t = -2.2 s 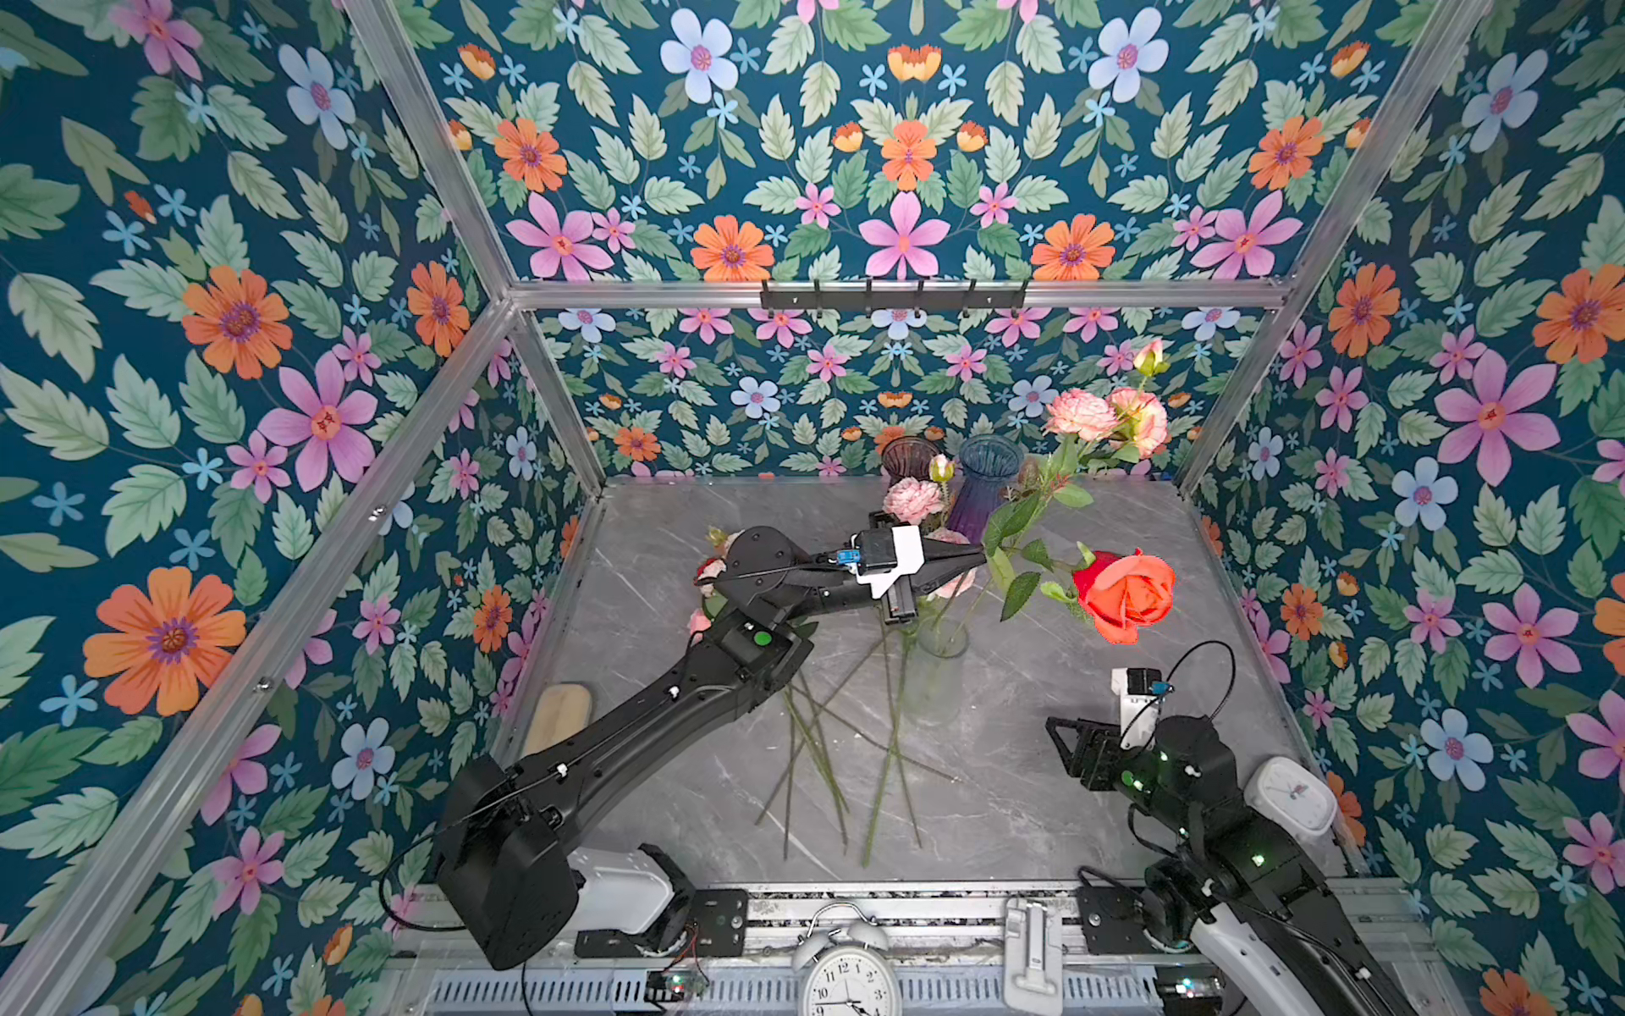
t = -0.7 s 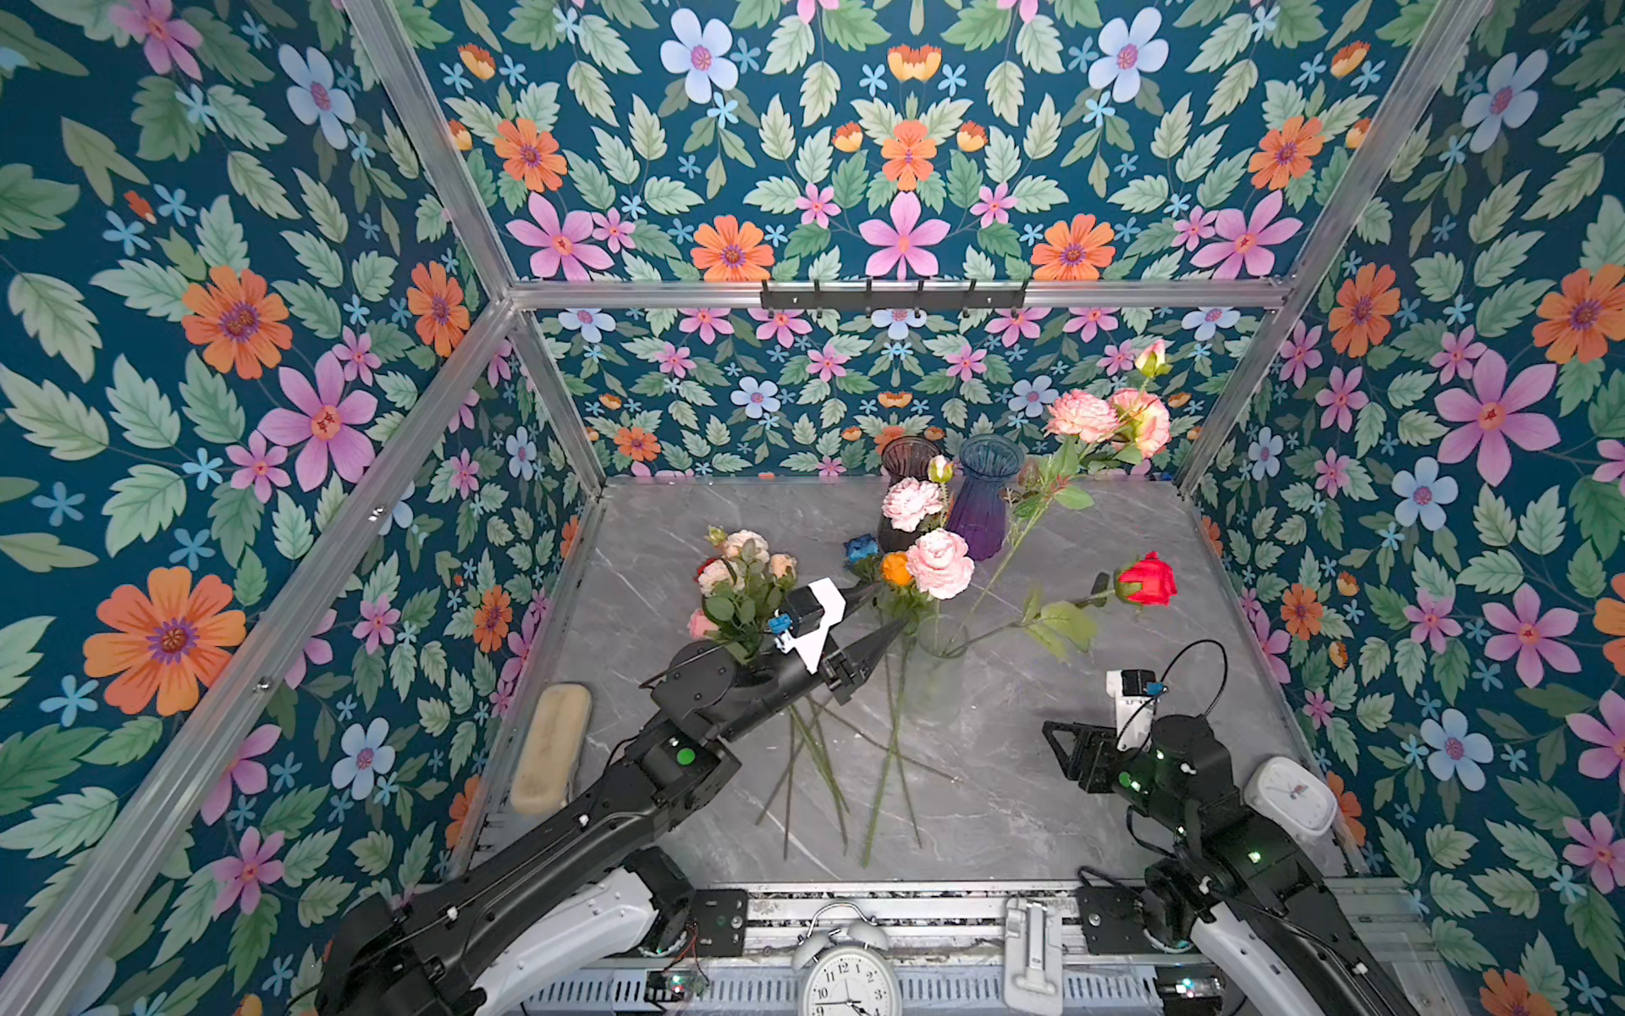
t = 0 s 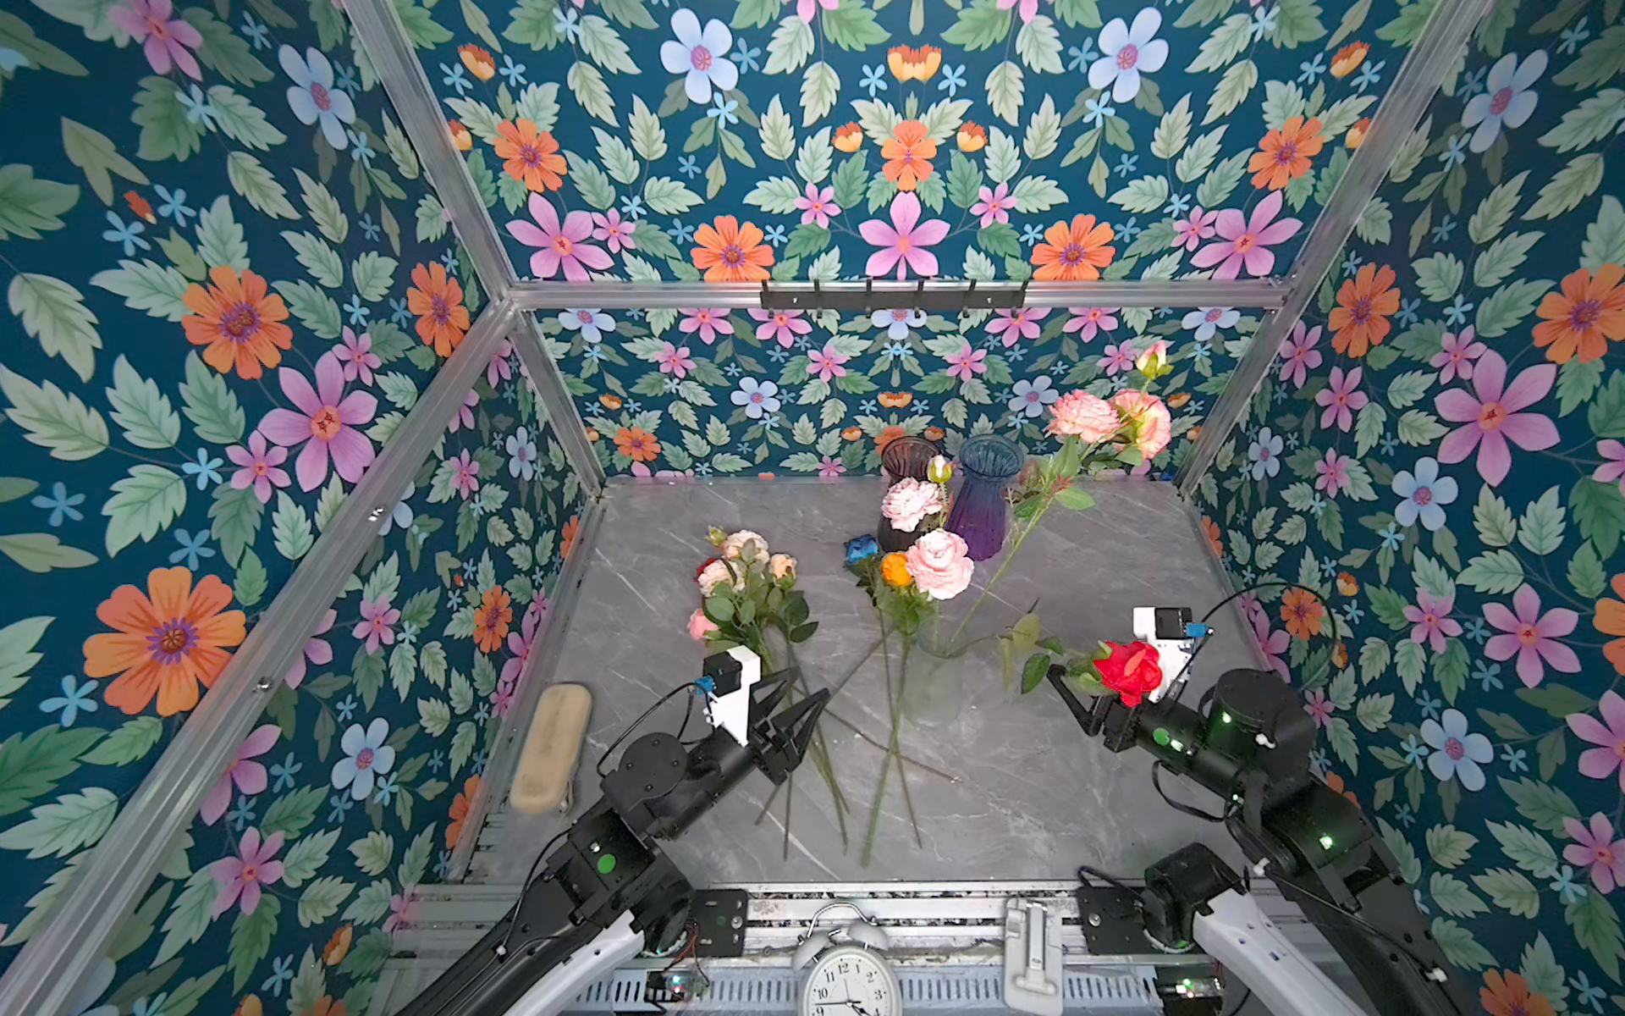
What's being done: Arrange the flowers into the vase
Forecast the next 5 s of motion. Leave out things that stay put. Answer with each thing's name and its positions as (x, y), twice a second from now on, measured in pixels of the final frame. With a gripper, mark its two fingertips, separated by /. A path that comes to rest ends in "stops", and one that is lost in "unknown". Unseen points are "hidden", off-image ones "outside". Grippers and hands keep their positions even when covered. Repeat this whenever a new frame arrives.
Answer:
clear glass vase: (932, 671) (932, 671) (932, 671) (932, 671) (936, 671) (939, 671) (950, 666) (957, 662) stops
tall peach-pink flower spray: (1054, 495) (1054, 495) (1044, 487) (1031, 480) (1008, 469) (990, 463) (1005, 462) (1034, 468) (1032, 459) stops
robot's left gripper: (803, 673)/(830, 694) (782, 699)/(805, 709) (759, 700)/(783, 707) (748, 693)/(773, 701) (748, 693)/(773, 702) (749, 693)/(774, 702) (750, 694)/(774, 703) (784, 703)/(809, 715) (858, 695)/(888, 720) (912, 674)/(938, 708) (943, 651)/(968, 678)
robot's right gripper: (1052, 668)/(1073, 666) (994, 627)/(1015, 638) (968, 624)/(986, 632) (956, 634)/(973, 638) (958, 629)/(973, 632) (956, 630)/(969, 631) (997, 616)/(1010, 617) (1004, 608)/(1024, 609) (1089, 629)/(1110, 629) (1142, 747)/(1158, 752) (1094, 764)/(1107, 770)

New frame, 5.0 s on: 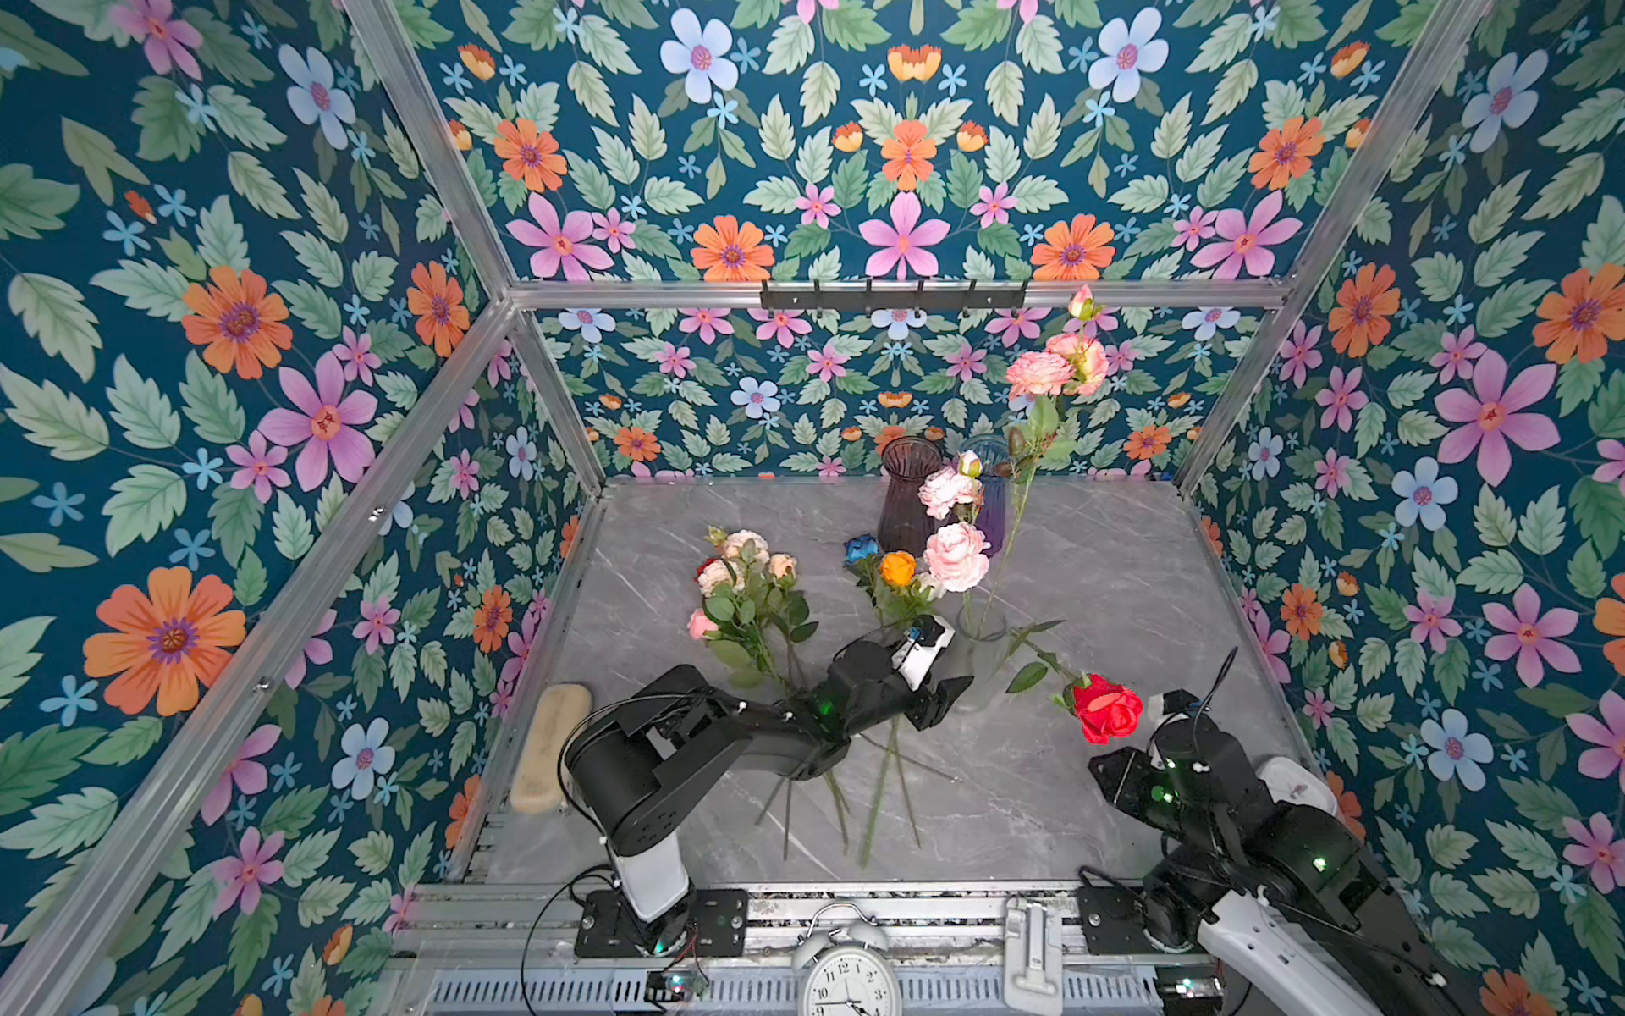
red rose: (1059, 681) (1094, 648) (1143, 615) (1184, 591) (1196, 578) (1196, 571) (1185, 569) (1179, 562) (1177, 551) (1176, 540) (1182, 521)
clear glass vase: (967, 658) (990, 638) (1033, 611) (1062, 591) (1072, 581) (1077, 576) (1077, 575) (1075, 567) (1073, 556) (1072, 545) (1080, 526)
tall peach-pink flower spray: (1028, 452) (1044, 432) (1084, 413) (1123, 398) (1130, 388) (1135, 386) (1141, 386) (1141, 381) (1138, 373) (1135, 365) (1144, 348)
short pale pink flower spray: (957, 556) (980, 541) (1026, 517) (1065, 497) (1077, 487) (1082, 479) (1082, 478) (1080, 472) (1077, 464) (1075, 456) (1088, 437)
robot's left gripper: (943, 650)/(969, 676) (967, 640)/(991, 663) (1007, 616)/(1032, 637) (1036, 596)/(1062, 616) (1045, 587)/(1072, 605) (1038, 583)/(1066, 600) (1000, 600)/(1027, 619) (973, 622)/(999, 642) (973, 623)/(998, 644) (966, 623)/(991, 643) (953, 620)/(977, 639)
robot's right gripper: (1091, 764)/(1104, 770) (1072, 728)/(1083, 737) (1087, 700)/(1091, 711) (1098, 668)/(1101, 680) (1133, 657)/(1152, 673) (1115, 647)/(1134, 664) (1080, 625)/(1103, 638) (1068, 610)/(1089, 626) (1059, 593)/(1080, 609) (1059, 576)/(1079, 594) (1067, 557)/(1086, 576)

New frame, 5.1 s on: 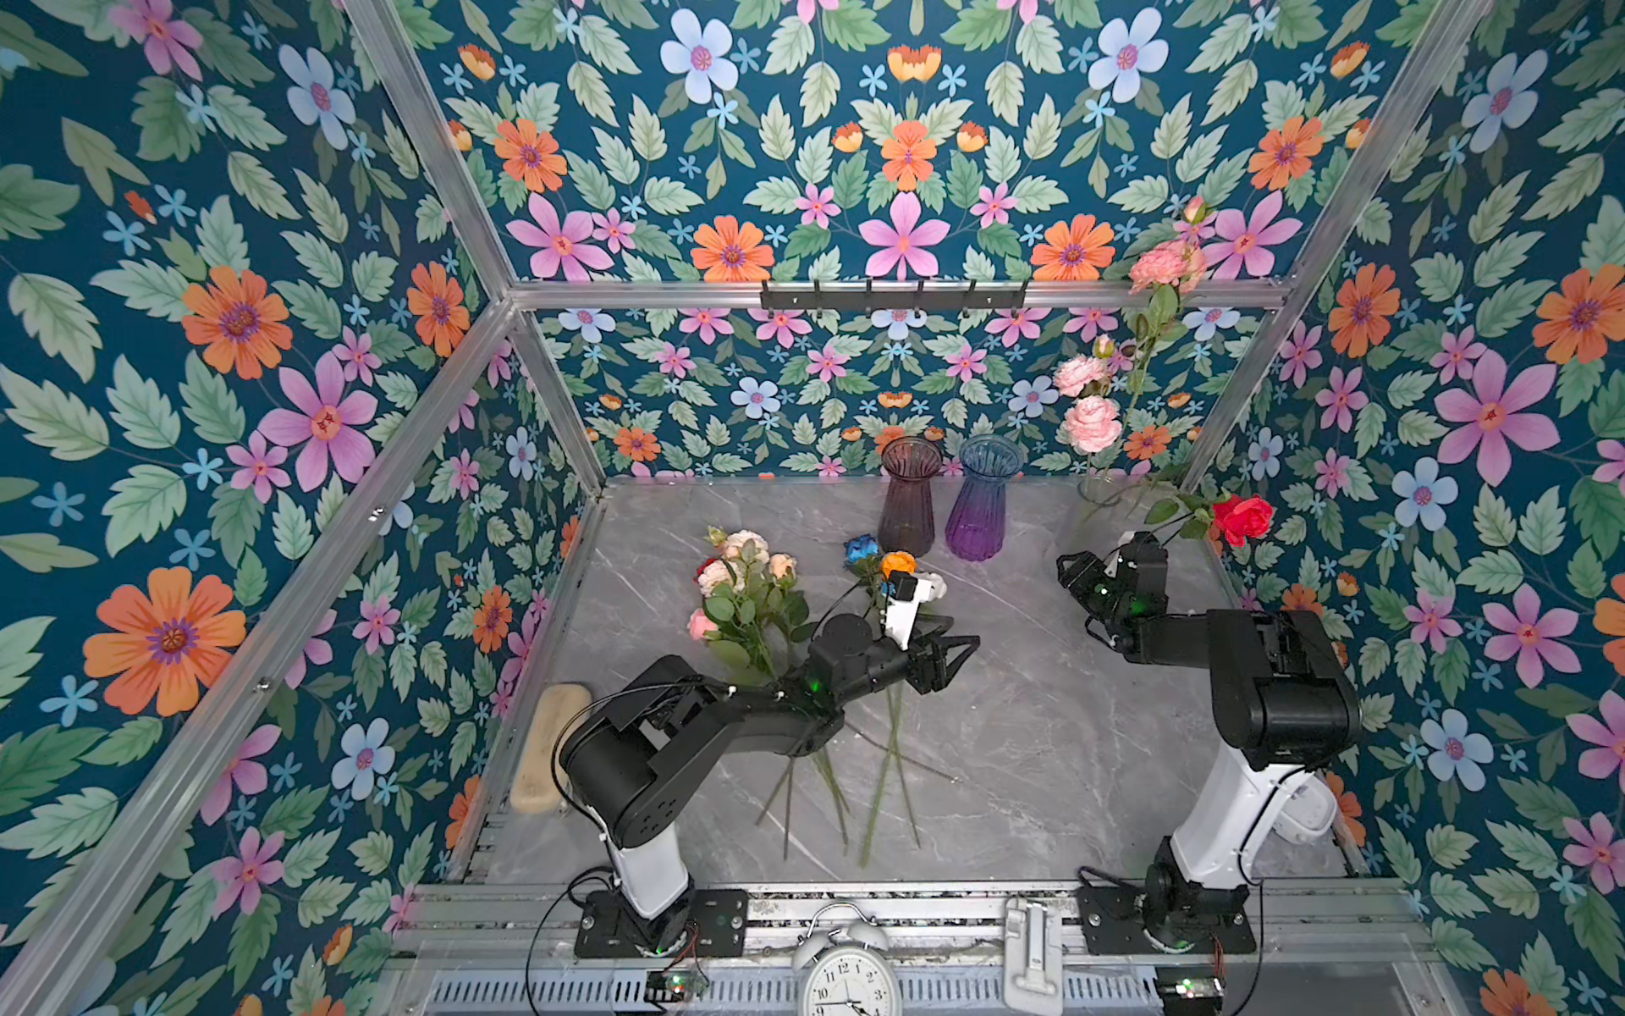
tall peach-pink flower spray: (1145, 345) (1164, 338) (1172, 339) stops
robot's left gripper: (952, 620)/(977, 638) (945, 620)/(970, 637) (923, 632)/(947, 647) (891, 662)/(916, 679) (841, 676)/(872, 689) (814, 680)/(845, 689) (814, 691)/(845, 702) stops
robot's right gripper: (1068, 555)/(1087, 575) (1069, 542)/(1087, 562) (1077, 542)/(1094, 564) (1072, 574)/(1088, 598) (1021, 616)/(1045, 632) (994, 499)/(1027, 514) (1006, 476)/(1029, 489) (1008, 471)/(1029, 484) (1009, 452)/(1030, 466) stops

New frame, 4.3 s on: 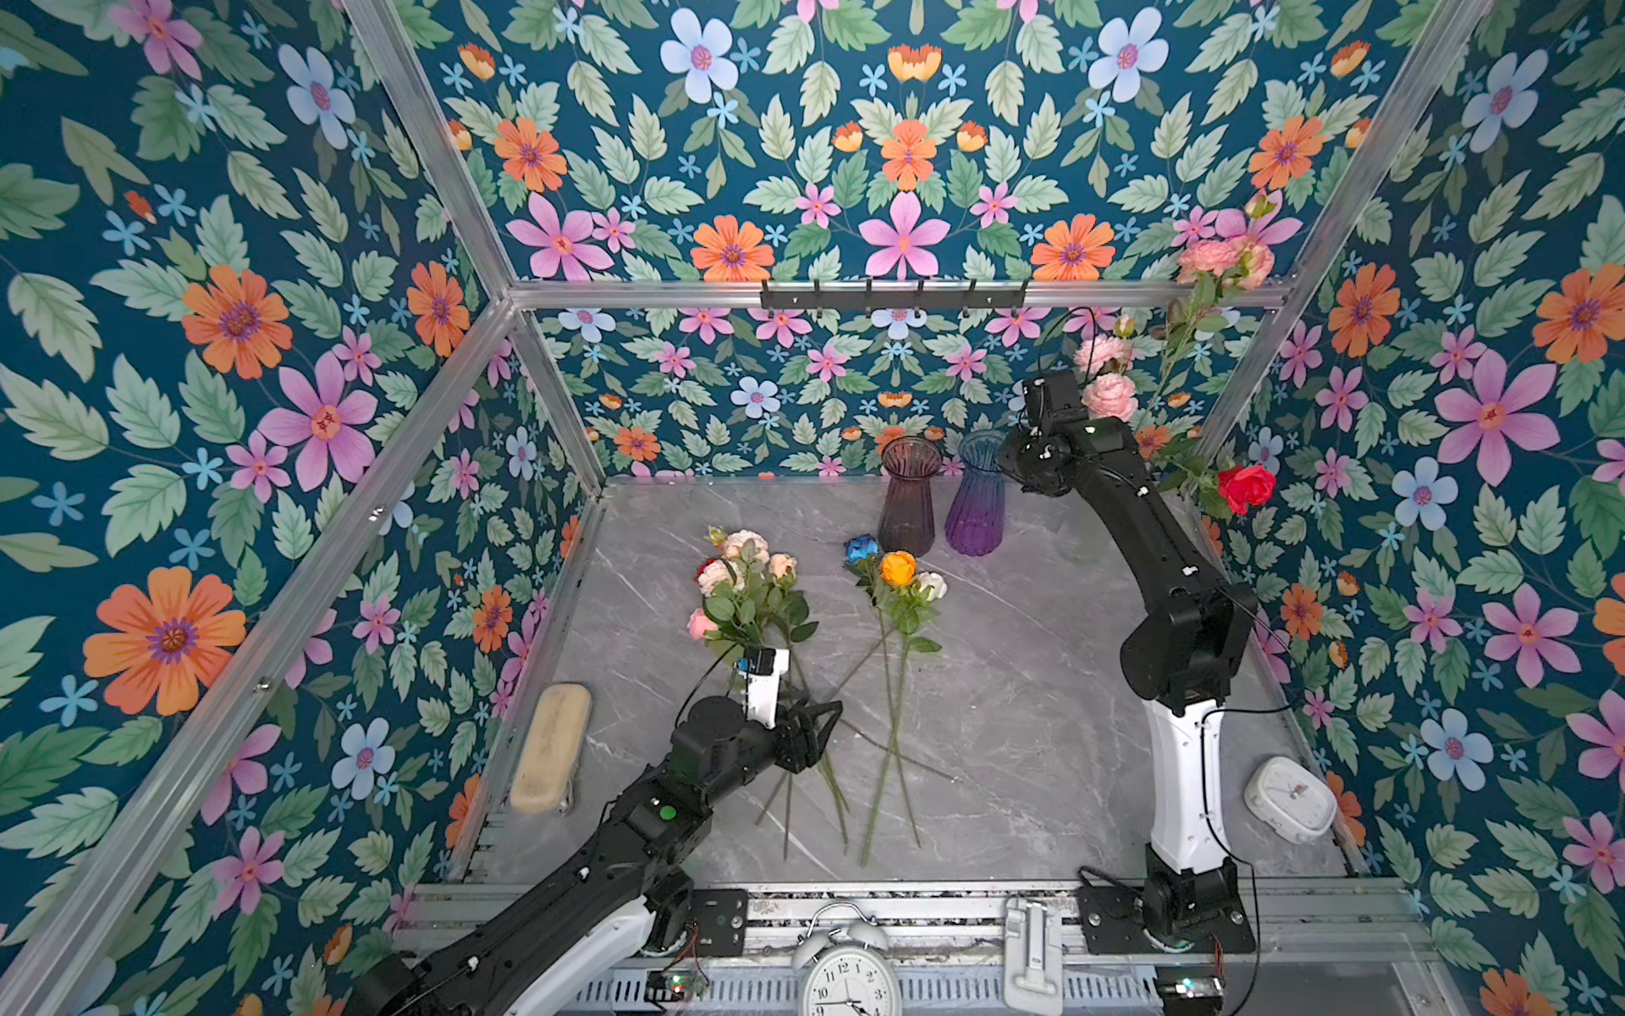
blue-purple glass vase: (980, 493) (992, 512) (1004, 532) (1010, 562) (1009, 608) (1008, 646) stops
robot's left gripper: (810, 696)/(841, 707) (808, 692)/(840, 702) (806, 685)/(838, 695) (809, 677)/(841, 687) (810, 682)/(840, 691) (818, 686)/(847, 693) (824, 684)/(851, 691) (824, 687)/(851, 693) (838, 681)/(867, 689) (840, 670)/(866, 679) (848, 672)/(860, 676)
robot's right gripper: (1014, 457)/(1031, 467) (1014, 460)/(1023, 465) (1030, 475)/(1034, 477) (1056, 533)/(1059, 536) (1062, 596)/(1065, 599) (1057, 629)/(1060, 632) (1047, 621)/(1055, 629) (1072, 586)/(1092, 603) (1101, 733)/(1122, 748) (1064, 754)/(1084, 765) (1060, 745)/(1079, 754)

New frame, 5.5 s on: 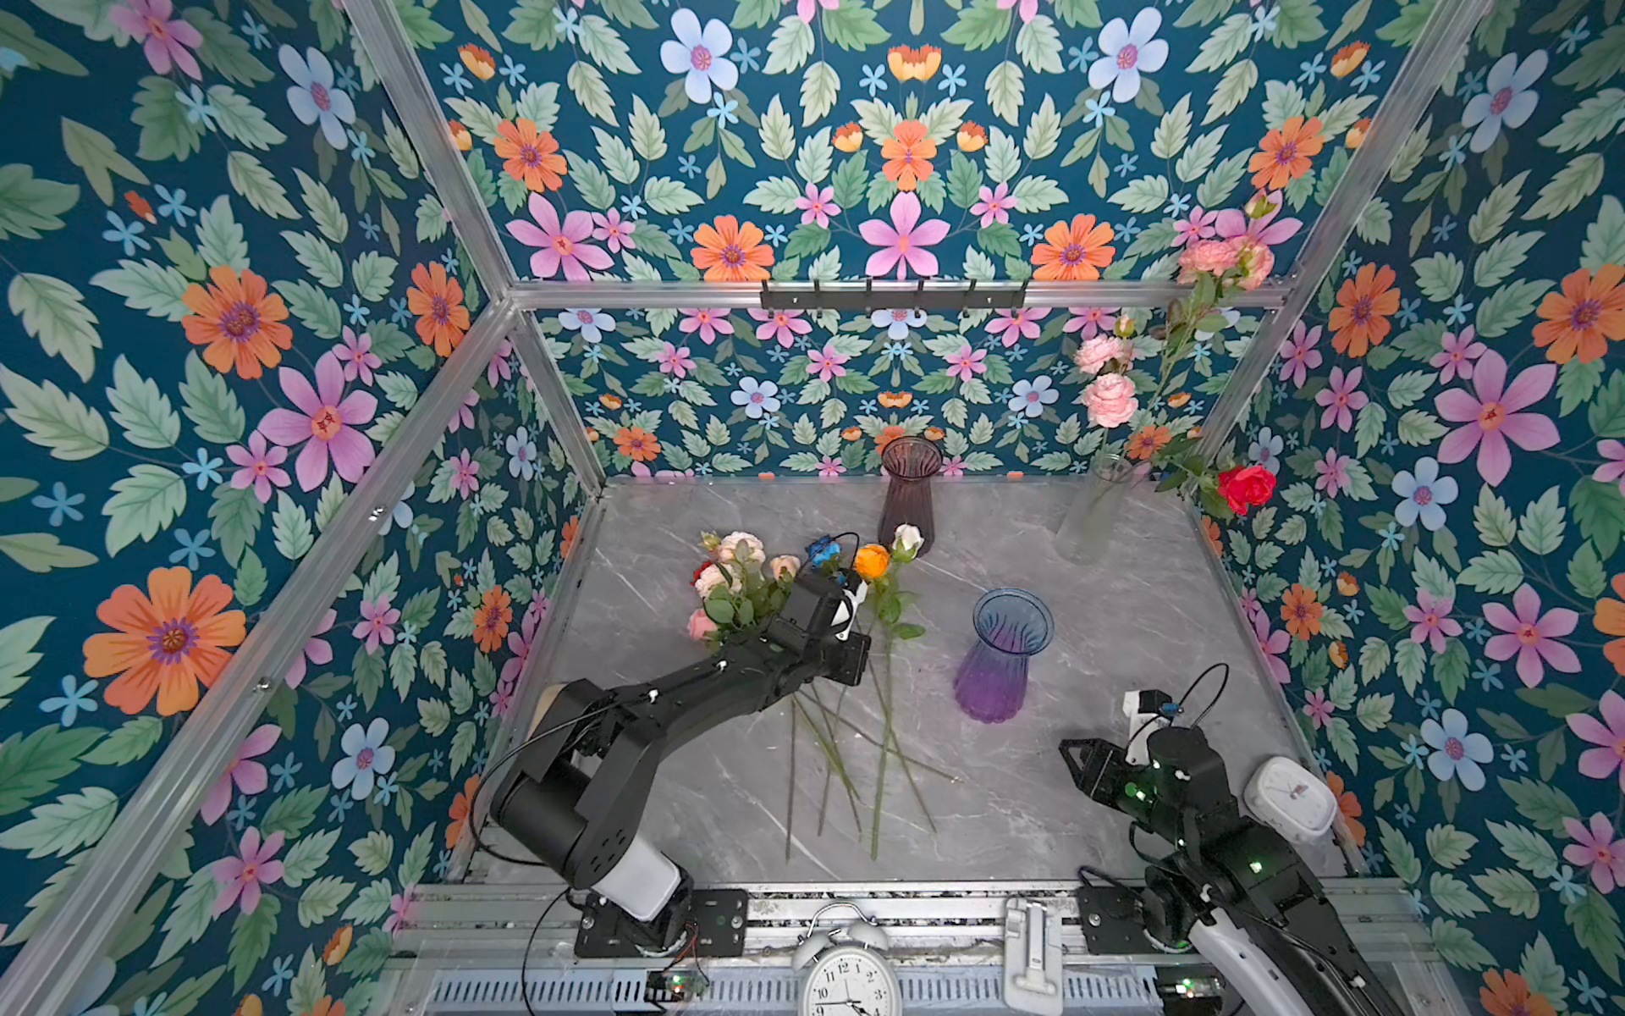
white rose: (863, 671) (873, 617) (909, 500) (937, 418) (1005, 450) (1017, 529) (997, 542) stops
robot's left gripper: (865, 651)/(866, 651) (872, 607)/(872, 607) (904, 517)/(905, 517) (942, 456)/(942, 457) (1003, 476)/(1004, 476) (1001, 533)/(1007, 545) (942, 567)/(968, 598) (861, 618)/(888, 626) (863, 652)/(886, 657) (878, 644)/(901, 649) (889, 650)/(908, 655)

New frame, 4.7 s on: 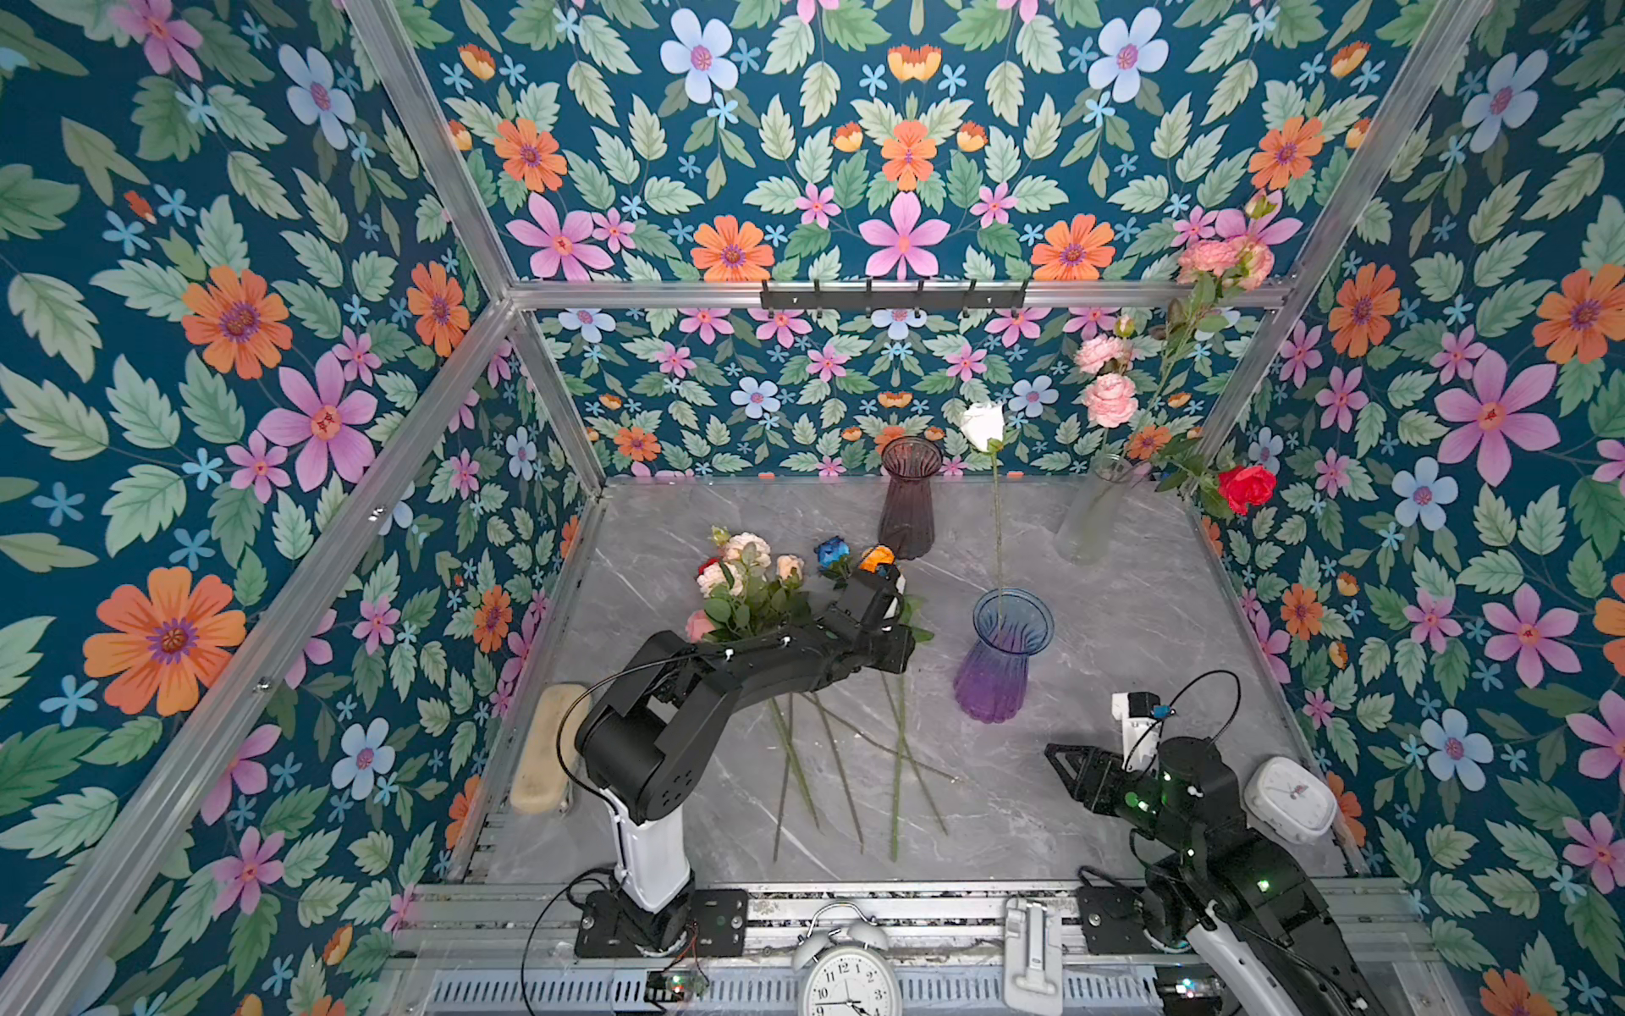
yellow rose: (894, 691) (894, 691) (894, 691) (882, 622) (871, 553) (922, 448) (1028, 379) (1022, 451) (994, 497) (938, 557) (927, 571)
robot's left gripper: (891, 641)/(914, 646) (887, 656)/(905, 661) (896, 662)/(910, 666) (900, 649)/(901, 649) (882, 553)/(883, 553) (928, 454)/(929, 454) (1045, 424)/(1045, 425) (1022, 484)/(1022, 485) (1005, 515)/(1007, 517) (934, 558)/(964, 587) (853, 597)/(890, 612)

